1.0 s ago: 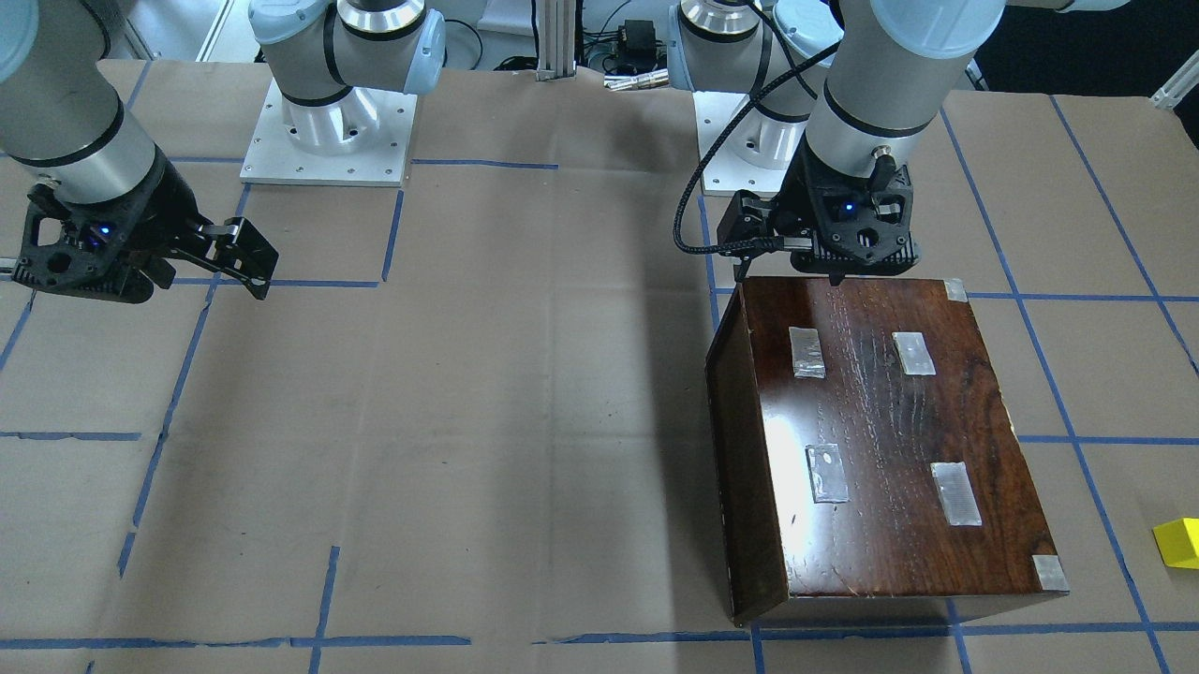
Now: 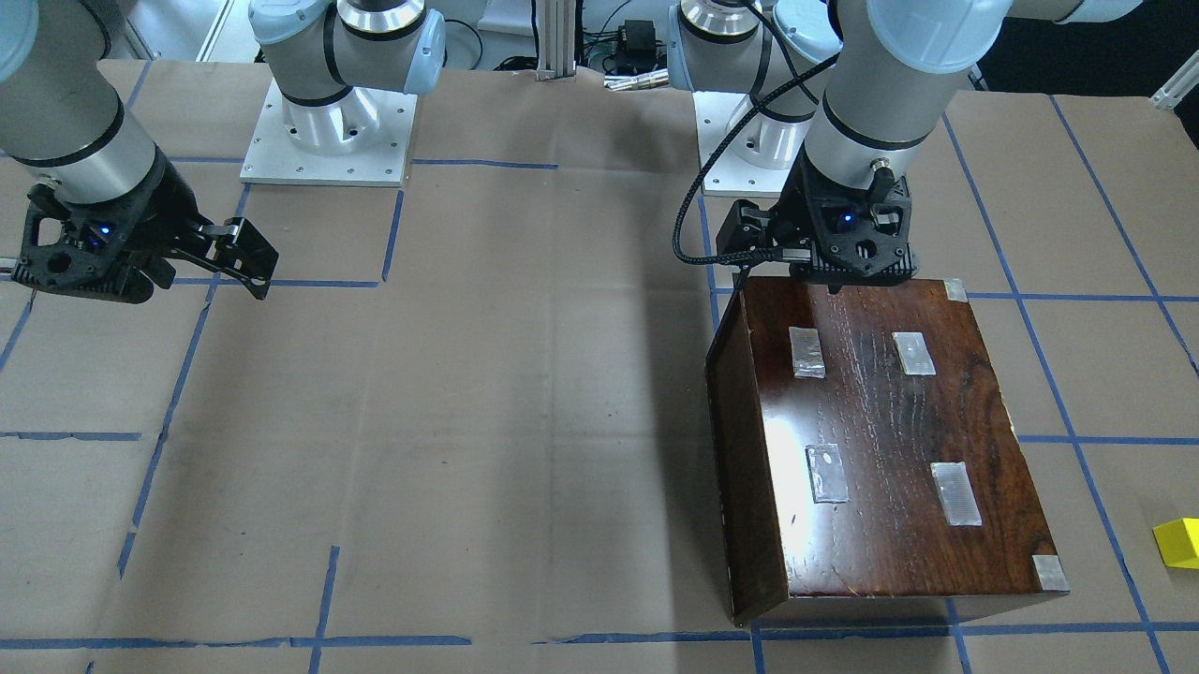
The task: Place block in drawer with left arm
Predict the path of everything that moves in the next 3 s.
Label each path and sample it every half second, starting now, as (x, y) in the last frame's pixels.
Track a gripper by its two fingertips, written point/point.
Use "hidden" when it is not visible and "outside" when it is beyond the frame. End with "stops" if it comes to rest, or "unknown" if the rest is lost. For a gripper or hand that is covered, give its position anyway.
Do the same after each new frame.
robot's left gripper: (827, 287)/(740, 283) (831, 293)/(744, 289) (899, 303)/(811, 299) (1083, 335)/(1001, 333) (1147, 388)/(1083, 383) (1122, 414)/(1069, 408) (1067, 431)/(1017, 423)

